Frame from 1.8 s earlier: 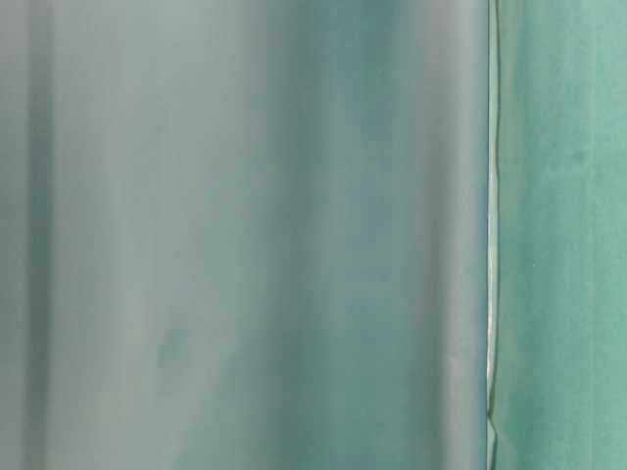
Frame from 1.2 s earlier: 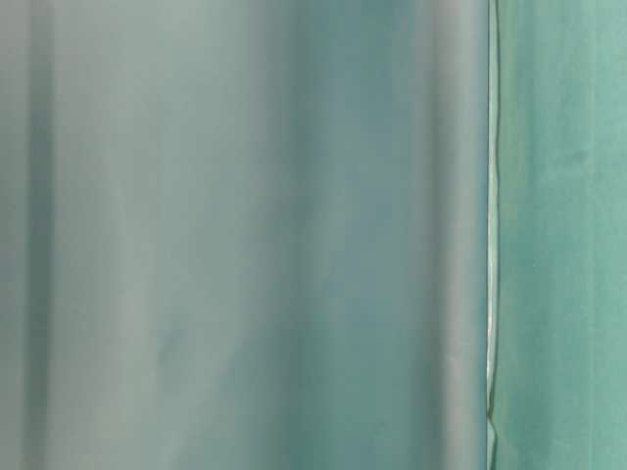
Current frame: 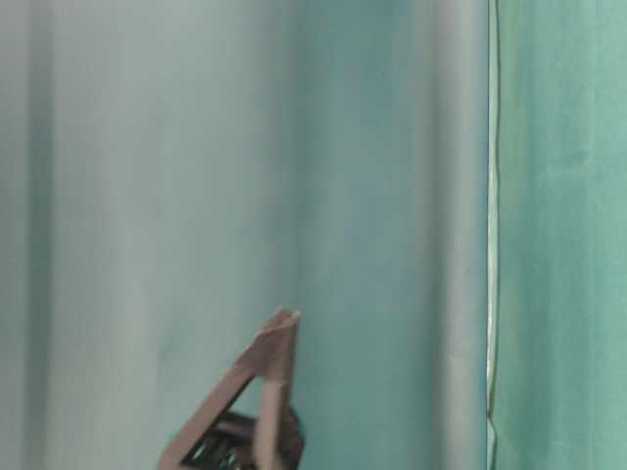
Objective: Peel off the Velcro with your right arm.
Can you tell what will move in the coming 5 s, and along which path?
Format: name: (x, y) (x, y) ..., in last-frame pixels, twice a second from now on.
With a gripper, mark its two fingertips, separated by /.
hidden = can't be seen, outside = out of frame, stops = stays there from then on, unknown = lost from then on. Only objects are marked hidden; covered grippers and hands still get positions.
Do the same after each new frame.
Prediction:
black Velcro strap: hidden hidden hidden hidden hidden hidden hidden (509, 254) (364, 269) (329, 272) (329, 276)
left gripper: (297, 313)/(284, 310) (456, 322)/(436, 312) (592, 299)/(540, 289) (607, 299)/(576, 282) (621, 299)/(613, 275) (615, 284)/(612, 263) (594, 261)/(587, 247) (516, 250)/(513, 244) (358, 256)/(371, 259) (318, 261)/(338, 266) (320, 264)/(340, 269)
right gripper: outside outside outside outside outside outside outside outside (207, 17)/(284, 0) (206, 109)/(289, 66) (217, 132)/(288, 104)

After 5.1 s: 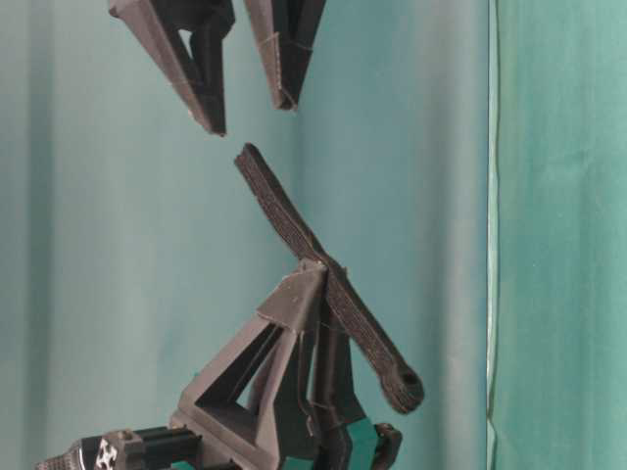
black Velcro strap: (329, 276) (330, 278) (331, 279) (332, 281) (328, 281) (328, 282) (332, 286) stops
right gripper: (219, 134)/(287, 109) (228, 139)/(282, 120) (237, 143)/(276, 131) (246, 148)/(271, 143) (241, 147)/(262, 145) (240, 148)/(260, 146) (244, 159)/(266, 156) (241, 165)/(255, 162) (254, 172)/(265, 171) (282, 184)/(293, 183) (319, 198)/(331, 197)

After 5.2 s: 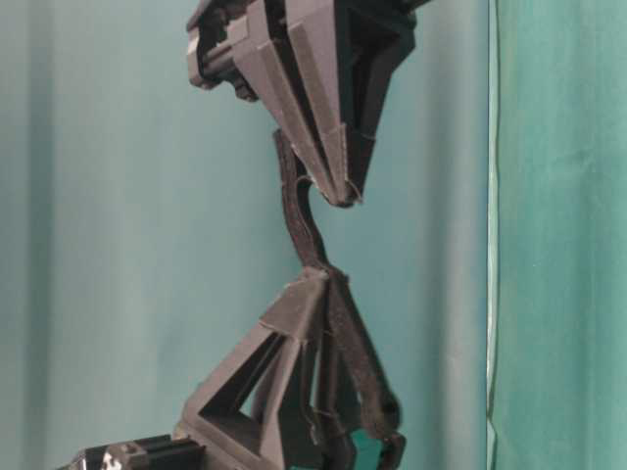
black Velcro strap: (330, 286) (319, 285) (309, 294) (303, 297) (299, 277) (314, 287) (309, 288) (312, 288) (315, 289) (318, 292) (319, 295)
left gripper: (322, 272)/(342, 276) (308, 268)/(328, 272) (295, 268)/(316, 271) (287, 271)/(309, 273) (291, 274)/(312, 276) (307, 284)/(327, 286) (301, 284)/(322, 286) (305, 284)/(325, 287) (309, 285)/(328, 288) (313, 287)/(332, 290) (313, 289)/(333, 292)
right gripper: (337, 205)/(349, 204) (348, 226)/(361, 226) (356, 260)/(369, 260) (378, 269)/(391, 268) (376, 236)/(389, 237) (358, 178)/(370, 179) (309, 123)/(319, 124) (300, 120)/(321, 116) (292, 118)/(322, 108) (294, 143)/(323, 137) (298, 146)/(309, 146)

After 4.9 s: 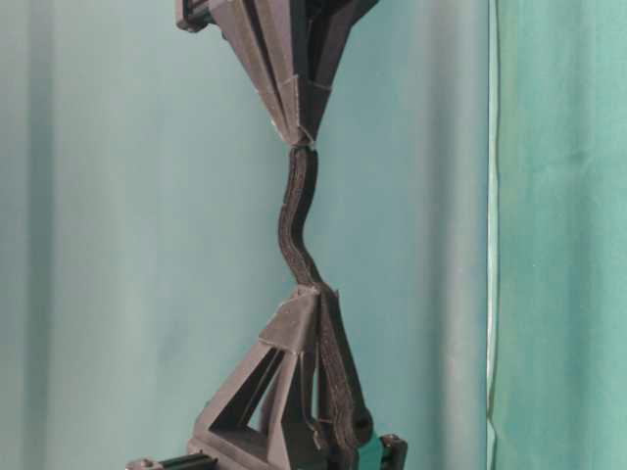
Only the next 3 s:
black Velcro strap: (318, 295) (319, 295) (320, 297) (320, 301) (317, 301) (307, 294) (300, 288)
left gripper: (313, 289)/(333, 292) (313, 289)/(333, 292) (311, 288)/(330, 291) (306, 287)/(326, 290) (301, 286)/(321, 289) (296, 284)/(316, 287) (291, 283)/(312, 285)
right gripper: (297, 146)/(308, 146) (303, 148)/(313, 147) (334, 158)/(346, 157) (357, 182)/(370, 181) (377, 208)/(391, 207) (391, 223)/(405, 222) (403, 235)/(416, 234)

